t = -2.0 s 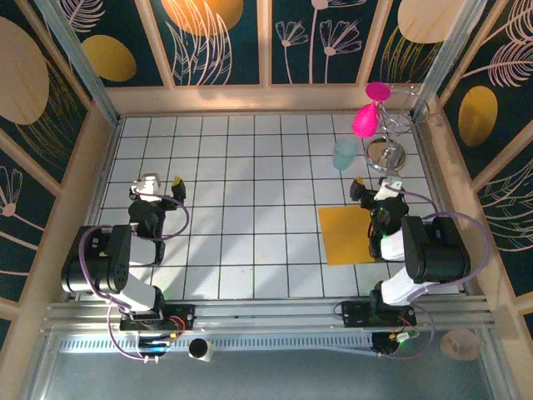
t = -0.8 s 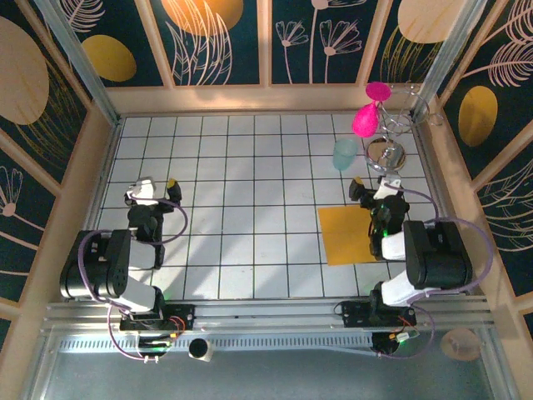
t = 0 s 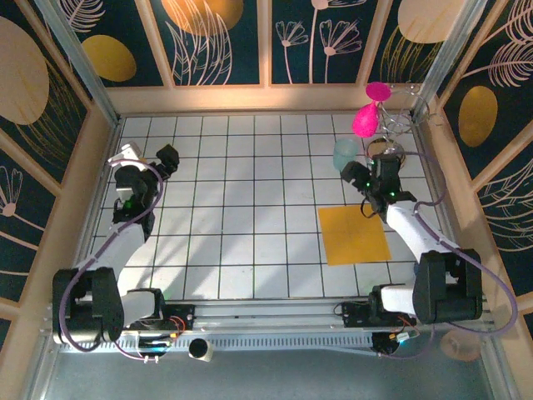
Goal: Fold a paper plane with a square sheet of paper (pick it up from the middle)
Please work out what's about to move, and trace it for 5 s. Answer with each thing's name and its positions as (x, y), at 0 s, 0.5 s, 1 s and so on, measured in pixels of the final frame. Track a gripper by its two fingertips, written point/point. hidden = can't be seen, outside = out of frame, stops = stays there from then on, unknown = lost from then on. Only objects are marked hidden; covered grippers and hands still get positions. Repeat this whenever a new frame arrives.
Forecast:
orange square paper sheet: (354, 234) (354, 234) (349, 233) (314, 213) (300, 204) (290, 202) (279, 202) (276, 201) (276, 201) (274, 199) (269, 199)
robot's left gripper: (144, 158)/(167, 146) (190, 160)/(207, 150) (236, 179)/(257, 172) (235, 185)/(258, 178) (225, 180)/(249, 172) (242, 189)/(260, 180) (249, 194)/(262, 185) (251, 205)/(263, 197) (255, 198)/(268, 190) (254, 202)/(269, 193) (253, 202)/(270, 192)
robot's right gripper: (349, 170)/(370, 184) (326, 202)/(342, 217) (316, 211)/(332, 225) (283, 193)/(297, 206) (289, 165)/(299, 177) (305, 191)/(319, 200) (291, 191)/(302, 204) (293, 192)/(304, 201) (291, 188)/(300, 194) (288, 190)/(297, 195) (278, 192)/(283, 196)

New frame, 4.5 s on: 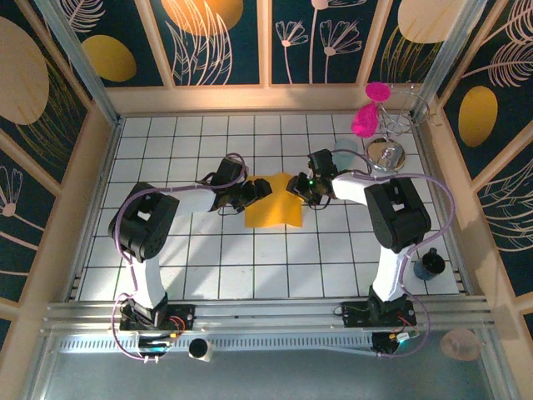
orange square paper sheet: (274, 199) (269, 199) (265, 198) (264, 188) (269, 169) (272, 164) (273, 169) (274, 170) (276, 165) (276, 170) (273, 180)
robot's left gripper: (254, 202)/(269, 193) (253, 202)/(270, 192) (252, 203)/(264, 196) (260, 184)/(266, 181) (266, 160)/(269, 156) (265, 163)/(268, 160) (262, 169)/(266, 165) (258, 177)/(266, 170) (231, 169)/(247, 159) (233, 184)/(249, 173) (241, 197)/(256, 187)
robot's right gripper: (288, 190)/(296, 195) (277, 193)/(283, 196) (274, 193)/(279, 196) (295, 169)/(304, 179) (287, 156)/(292, 164) (282, 160)/(285, 165) (284, 163)/(286, 165) (286, 168)/(286, 168) (285, 152)/(286, 152) (270, 171)/(271, 171) (277, 179)/(277, 179)

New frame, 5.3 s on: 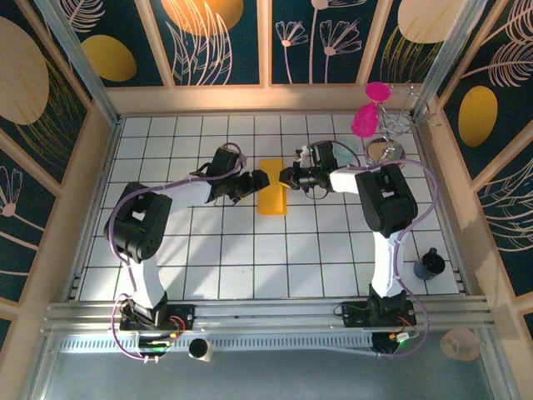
robot's right gripper: (276, 180)/(277, 180) (277, 179)/(277, 179) (277, 179)/(278, 180) (285, 169)/(290, 172) (286, 173)/(289, 175) (283, 179)/(286, 181) (287, 179)/(290, 181) (283, 180)/(286, 181) (279, 183)/(281, 185) (278, 186)/(279, 187) (280, 190)/(281, 190)

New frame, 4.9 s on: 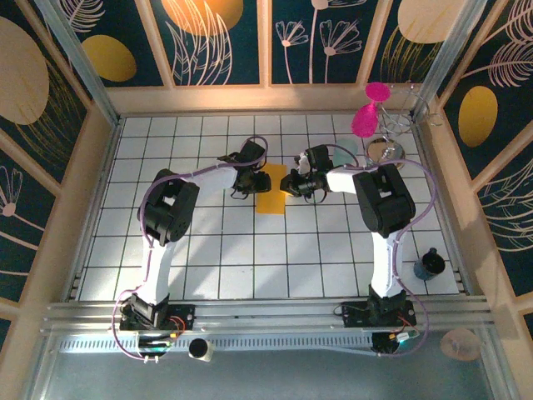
orange square paper sheet: (271, 188) (269, 188) (267, 188) (268, 188) (270, 188) (271, 187) (272, 186) (271, 187) (267, 193) (262, 201) (262, 201)
robot's left gripper: (254, 192)/(265, 190) (239, 185)/(251, 182) (244, 188)/(256, 185) (248, 191)/(259, 188) (253, 190)/(264, 186) (255, 190)/(266, 185) (256, 189)/(266, 184) (257, 188)/(266, 184) (236, 179)/(250, 171) (221, 193)/(237, 184) (231, 203)/(246, 194)
robot's right gripper: (279, 189)/(281, 190) (278, 191)/(279, 191) (278, 191)/(279, 191) (278, 191)/(281, 193) (273, 173)/(278, 179) (274, 175)/(279, 182) (272, 174)/(275, 180) (271, 174)/(272, 176) (270, 178)/(270, 178) (252, 185)/(252, 185) (269, 194)/(269, 194)

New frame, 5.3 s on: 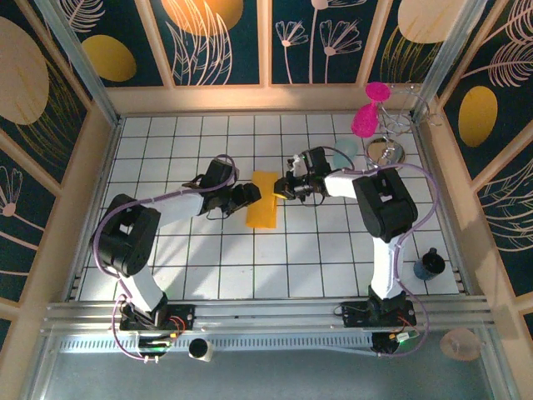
robot's left gripper: (243, 204)/(258, 197) (247, 201)/(258, 196) (247, 201)/(256, 198) (246, 202)/(253, 198) (247, 202)/(254, 199) (247, 203)/(255, 199) (247, 203)/(255, 199) (247, 203)/(255, 199) (247, 203)/(255, 199) (242, 192)/(252, 188) (258, 185)/(261, 184)
robot's right gripper: (272, 192)/(272, 192) (275, 193)/(275, 193) (274, 191)/(276, 192) (279, 181)/(283, 184) (279, 181)/(283, 184) (278, 182)/(282, 184) (269, 188)/(272, 189) (266, 196)/(267, 196) (269, 201)/(269, 201) stops

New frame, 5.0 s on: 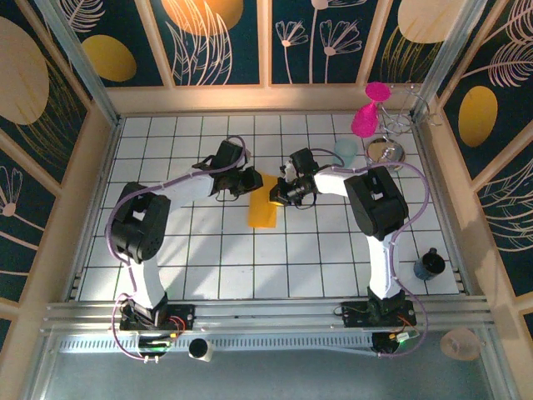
robot's left gripper: (258, 185)/(261, 184) (263, 199)/(264, 198) (260, 201)/(261, 201) (242, 203)/(244, 203) (254, 197)/(256, 196) (250, 211)/(251, 211) (249, 205)/(250, 205) (254, 218)/(255, 218) (238, 220)/(239, 219) (253, 220)/(254, 220) (243, 230)/(243, 230)

